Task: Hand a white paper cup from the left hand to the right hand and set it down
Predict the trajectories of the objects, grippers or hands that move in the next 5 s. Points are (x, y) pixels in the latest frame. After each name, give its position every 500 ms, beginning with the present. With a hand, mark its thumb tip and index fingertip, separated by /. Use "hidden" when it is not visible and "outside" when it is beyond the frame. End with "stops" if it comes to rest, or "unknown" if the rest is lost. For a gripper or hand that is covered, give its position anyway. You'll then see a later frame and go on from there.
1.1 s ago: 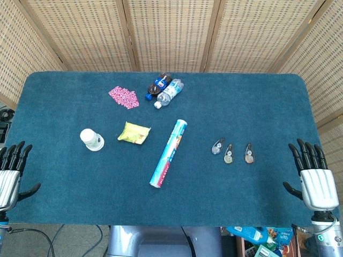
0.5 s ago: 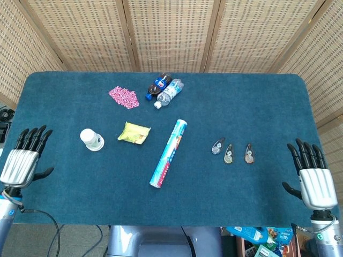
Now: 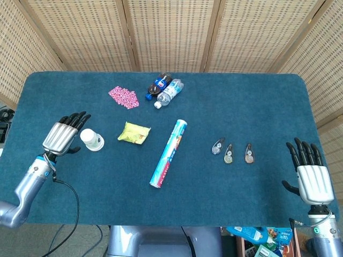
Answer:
white paper cup with blue flower: (92, 139) (92, 139) (92, 137) (94, 134) (113, 133) (152, 138) (176, 141) (187, 142) stops
white paper cup with green print: (93, 140) (93, 140) (93, 138) (97, 135) (117, 134) (155, 139) (180, 142) (190, 143) stops
left robot hand: (80, 148)/(91, 115) (86, 146)/(95, 122) (88, 143)/(93, 124) (90, 141)/(91, 122) (108, 140)/(105, 122) (144, 143)/(145, 126) (169, 144)/(170, 128) (180, 145)/(181, 129) (181, 146)/(182, 130) stops
right robot hand: (282, 181)/(287, 143) (283, 181)/(288, 142) (283, 181)/(288, 142) (280, 180)/(283, 142) (270, 171)/(266, 138) (252, 157)/(242, 137) (226, 151)/(214, 136) (210, 154)/(198, 140) (202, 152)/(190, 140) stops

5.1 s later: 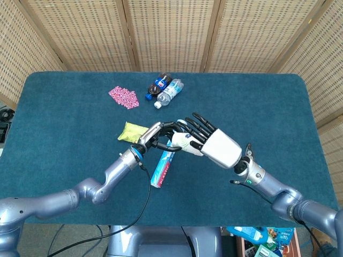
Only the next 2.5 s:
white paper cup with blue flower: (186, 143) (168, 131) (133, 122) (101, 127) (90, 135) (92, 137)
white paper cup with green print: (190, 145) (205, 144) (225, 147) (237, 154) (241, 165) (240, 177)
left robot hand: (182, 148)/(182, 131) (162, 136)/(161, 120) (128, 127)/(127, 111) (96, 133)/(97, 115) (86, 142)/(88, 117) (87, 144)/(92, 110)
right robot hand: (200, 152)/(190, 143) (216, 152)/(208, 143) (229, 155)/(218, 143) (228, 155)/(211, 147) (227, 153)/(206, 150) (222, 155)/(202, 145)

